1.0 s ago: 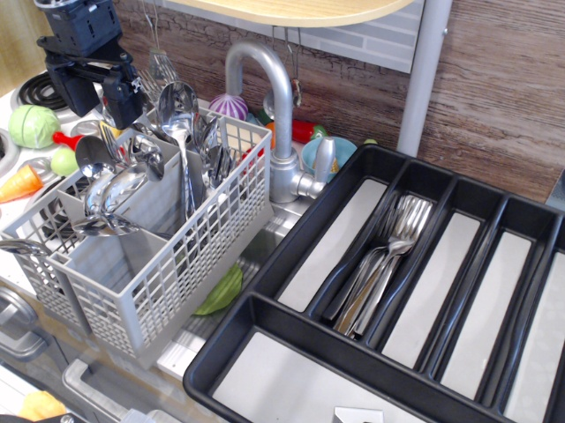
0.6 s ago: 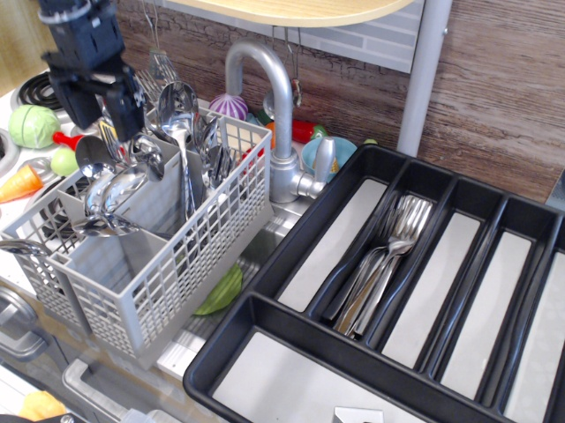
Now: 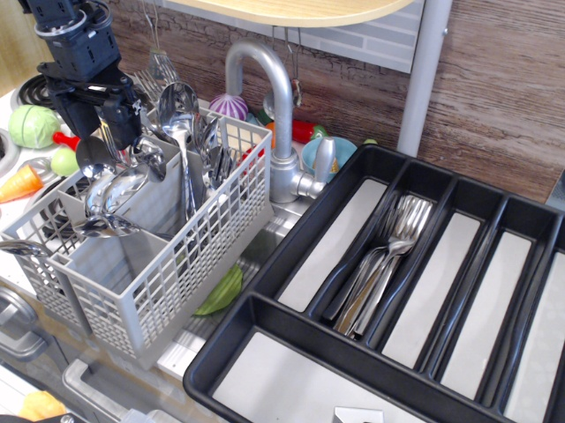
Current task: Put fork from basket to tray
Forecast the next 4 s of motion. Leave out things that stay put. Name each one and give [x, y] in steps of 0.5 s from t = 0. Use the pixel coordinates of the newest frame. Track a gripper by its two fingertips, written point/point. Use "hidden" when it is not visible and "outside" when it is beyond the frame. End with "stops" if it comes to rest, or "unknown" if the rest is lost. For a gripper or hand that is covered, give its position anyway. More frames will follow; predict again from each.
silver fork: [131, 182] [139, 183] [135, 150] [129, 87] [166, 50] [222, 92] [279, 134] [302, 175] [301, 217]
black robot gripper: [85, 135]/[122, 147] [102, 139]/[115, 145] [100, 99]/[114, 105] [87, 41]/[102, 47] outside outside [265, 78]/[285, 76] [267, 110]/[287, 109] [270, 163]/[290, 164]

